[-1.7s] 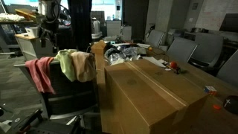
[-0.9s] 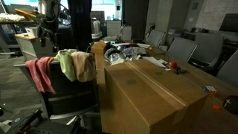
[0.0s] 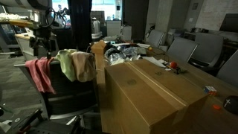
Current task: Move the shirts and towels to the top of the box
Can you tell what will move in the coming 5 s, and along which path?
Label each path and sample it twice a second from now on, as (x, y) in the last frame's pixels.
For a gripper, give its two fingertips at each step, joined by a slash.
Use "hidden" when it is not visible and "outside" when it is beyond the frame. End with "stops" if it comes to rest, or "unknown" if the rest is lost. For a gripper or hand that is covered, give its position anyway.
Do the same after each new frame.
pink towel: (41, 72) (41, 72) (41, 72) (41, 72) (41, 72) (43, 71) (46, 69) (50, 62) (51, 59) (49, 51) (58, 47)
light green towel: (67, 63) (67, 63) (67, 63) (67, 63) (67, 63) (67, 63) (67, 63) (67, 61) (68, 59) (67, 58) (71, 57)
gripper: (49, 58)/(37, 56) (52, 58)/(40, 57) (53, 59)/(41, 59) (53, 60)/(42, 60) (51, 61)/(45, 60) (49, 60)/(48, 60) (52, 57)/(50, 57) (56, 48)/(55, 48) (56, 44)/(55, 44) (53, 36)/(52, 36) (61, 33)/(60, 33)

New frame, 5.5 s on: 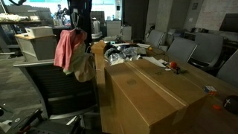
pink towel: (68, 45) (82, 44) (100, 47) (112, 48) (117, 47) (118, 45) (122, 42) (124, 37) (145, 68) (150, 68) (150, 68)
light green towel: (75, 57) (83, 59) (88, 63) (89, 65) stops
gripper: (78, 34)/(78, 34) (91, 34)/(91, 34) (102, 35)/(102, 34) (113, 34)/(114, 33) (117, 34)/(118, 32) (119, 29)/(121, 28) (123, 25)/(125, 25) (125, 21)/(127, 20) (138, 17)/(146, 15) (123, 27)/(134, 23) (92, 44)/(100, 40)

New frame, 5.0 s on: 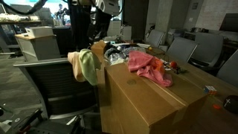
gripper: (92, 44)/(100, 40) (68, 48)/(74, 45) (67, 52)/(68, 50) (77, 52)/(73, 52) (79, 50)/(71, 49) (82, 52)/(70, 52) (85, 52)/(72, 53) (86, 52)/(73, 54) (87, 55)/(74, 56) (88, 56)/(75, 58) (87, 57)/(80, 58)

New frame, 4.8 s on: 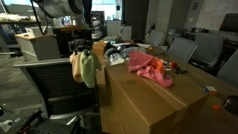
light green towel: (89, 67) (88, 67) (87, 66) (91, 62) (95, 57) (101, 56) (109, 54) (120, 46) (126, 43) (128, 46) (126, 57)
peach towel: (81, 67) (80, 67) (79, 66) (82, 61) (86, 57) (94, 54) (102, 51) (114, 43) (121, 41) (124, 43) (123, 51)
gripper: (88, 57)/(78, 58) (86, 57)/(83, 58) (87, 56)/(84, 56) (91, 51)/(88, 52) (96, 47)/(93, 47) (103, 48)/(101, 47) (110, 45)/(109, 44) (117, 35)/(117, 34) (123, 30)/(124, 29) (122, 34)/(124, 33) (124, 30)/(127, 30)

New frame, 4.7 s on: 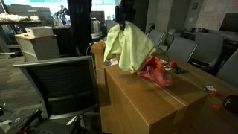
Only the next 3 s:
light green towel: (129, 47) (123, 66) (121, 75) (120, 82) stops
peach towel: (125, 44) (121, 58) (123, 63) (124, 67) stops
gripper: (123, 32)/(125, 32) (121, 29)/(125, 28) (113, 30)/(119, 28) (97, 41)/(99, 37) (73, 50)/(72, 47) (76, 47)/(69, 48) (84, 47)/(71, 48)

